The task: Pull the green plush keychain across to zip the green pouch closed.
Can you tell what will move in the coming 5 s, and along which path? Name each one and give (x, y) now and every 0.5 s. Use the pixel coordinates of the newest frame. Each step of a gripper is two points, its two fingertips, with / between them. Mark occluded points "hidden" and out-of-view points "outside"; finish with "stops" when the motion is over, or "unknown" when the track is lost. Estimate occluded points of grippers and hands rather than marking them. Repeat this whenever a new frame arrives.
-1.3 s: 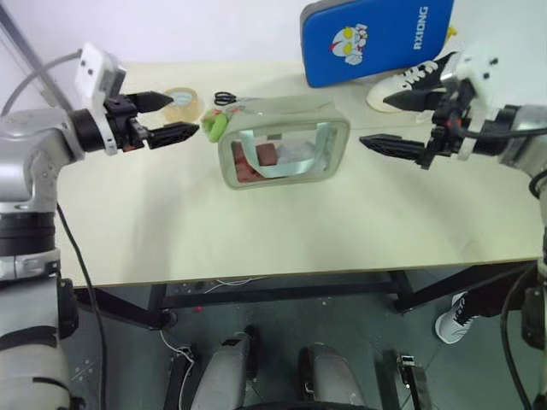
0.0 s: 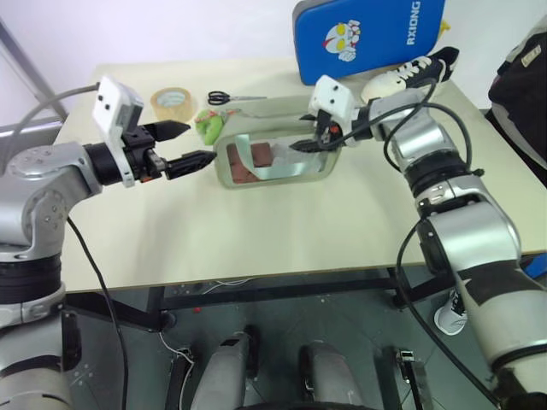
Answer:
green pouch with clear window: (278, 143) (280, 150) (286, 160) stops
green plush keychain: (210, 126) (211, 133) (214, 142) (216, 147) (218, 148) (214, 138) (231, 127) (269, 127) (278, 123) stops
left gripper: (191, 127)/(217, 155) (184, 120)/(212, 146) (177, 115)/(206, 139) (184, 116)/(211, 138) (194, 126)/(218, 148) (203, 125)/(214, 138) (229, 117)/(231, 123) (239, 117)/(246, 135) (213, 142)/(225, 169) (224, 150)/(231, 164) (234, 156)/(238, 160)
right gripper: (299, 119)/(289, 146) (309, 121)/(303, 138) (326, 123)/(321, 141) (338, 139)/(333, 157) (342, 150)/(337, 162) (341, 149)/(335, 159) (338, 148)/(332, 157) (338, 146)/(332, 156) (334, 140)/(327, 152) (321, 116)/(315, 141) (291, 104)/(285, 138)

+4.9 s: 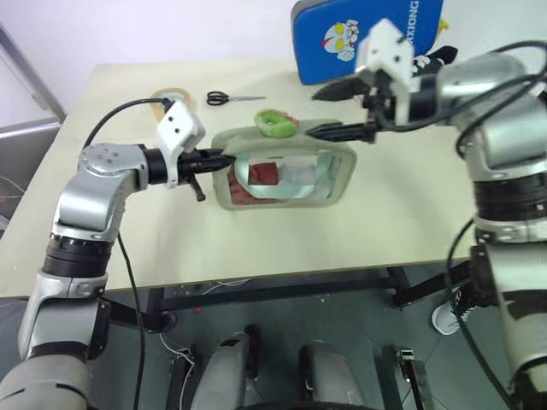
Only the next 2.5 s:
green plush keychain: (276, 124) (276, 121) (335, 123) (396, 127) hidden (356, 182)
left gripper: (233, 156)/(236, 160) (235, 156)/(238, 160) (238, 157)/(241, 161) (241, 158)/(244, 161) (232, 151)/(241, 165) (220, 139)/(236, 169)
right gripper: (311, 97)/(304, 132) (288, 115)/(284, 132) (342, 124)/(340, 131) (379, 147)/(377, 153) (367, 160)/(356, 174) (391, 135)/(367, 162)

